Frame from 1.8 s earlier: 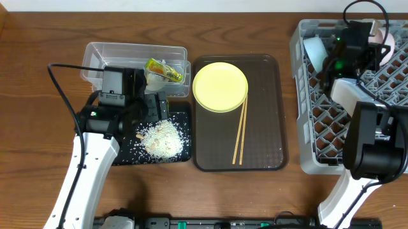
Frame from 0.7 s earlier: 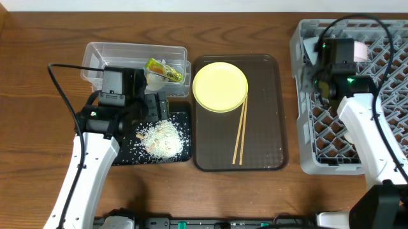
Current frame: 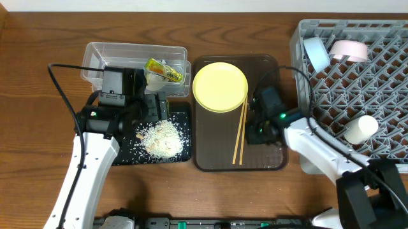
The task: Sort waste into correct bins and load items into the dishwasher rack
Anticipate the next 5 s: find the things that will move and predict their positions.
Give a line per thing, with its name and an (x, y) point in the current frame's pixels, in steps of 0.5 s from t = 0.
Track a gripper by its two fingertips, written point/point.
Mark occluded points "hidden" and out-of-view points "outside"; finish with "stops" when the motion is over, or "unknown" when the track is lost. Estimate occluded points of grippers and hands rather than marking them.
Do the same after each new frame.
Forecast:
wooden chopstick: (244, 130) (244, 130) (244, 130) (244, 130) (246, 130) (249, 130) (252, 130) (273, 122) (306, 109) (318, 106) (316, 110)
robot's right gripper: (246, 135)/(258, 134) (245, 137)/(257, 136) (244, 137)/(257, 138) (242, 136)/(255, 136) (243, 137)/(255, 138) (248, 138)/(261, 139) (254, 140)/(256, 140) (262, 138)/(262, 138) (319, 111)/(319, 111) (310, 104)/(317, 104) (249, 113)/(260, 112)

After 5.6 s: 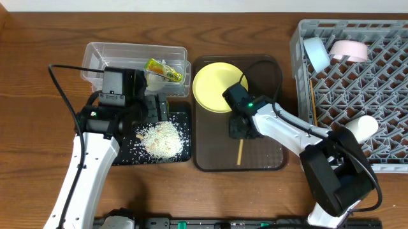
wooden chopstick: (243, 130) (288, 113) (323, 100) (318, 105) (314, 109) stops
yellow plate: (220, 87) (220, 87) (220, 87) (220, 87) (220, 87) (232, 89) (282, 83) (342, 80) (346, 95) stops
robot's left gripper: (137, 109)/(166, 106) (137, 109)/(166, 106) (137, 109)/(166, 106) (137, 109)/(166, 106) (137, 109)/(166, 106) (137, 109)/(166, 106) (137, 109)/(166, 106) (137, 110)/(166, 106) (137, 109)/(166, 106) (137, 103)/(166, 100) (132, 132)/(161, 131)
robot's right gripper: (243, 132)/(244, 132) (284, 106)/(284, 106) (322, 104)/(323, 104) (291, 80)/(302, 79) (250, 88)/(261, 89) (251, 97)/(251, 97) (319, 70)/(319, 70) (402, 78)/(402, 78) (364, 85)/(377, 86) (326, 75)/(350, 78) (302, 109)/(335, 114)

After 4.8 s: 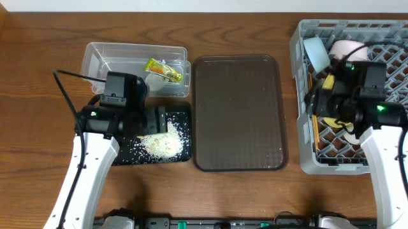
robot's left gripper: (135, 126)/(164, 123) (119, 142)/(151, 142) (113, 148)/(146, 148) (113, 148)/(146, 148) (113, 148)/(146, 148) (113, 148)/(146, 148) (113, 148)/(146, 148) (113, 148)/(146, 148) (110, 145)/(142, 142) (117, 131)/(146, 129) (117, 132)/(146, 130)
robot's right gripper: (305, 99)/(331, 103) (307, 123)/(342, 126) (307, 140)/(343, 143) (304, 151)/(340, 152) (307, 142)/(347, 138) (296, 128)/(333, 123) (292, 132)/(327, 128) stops

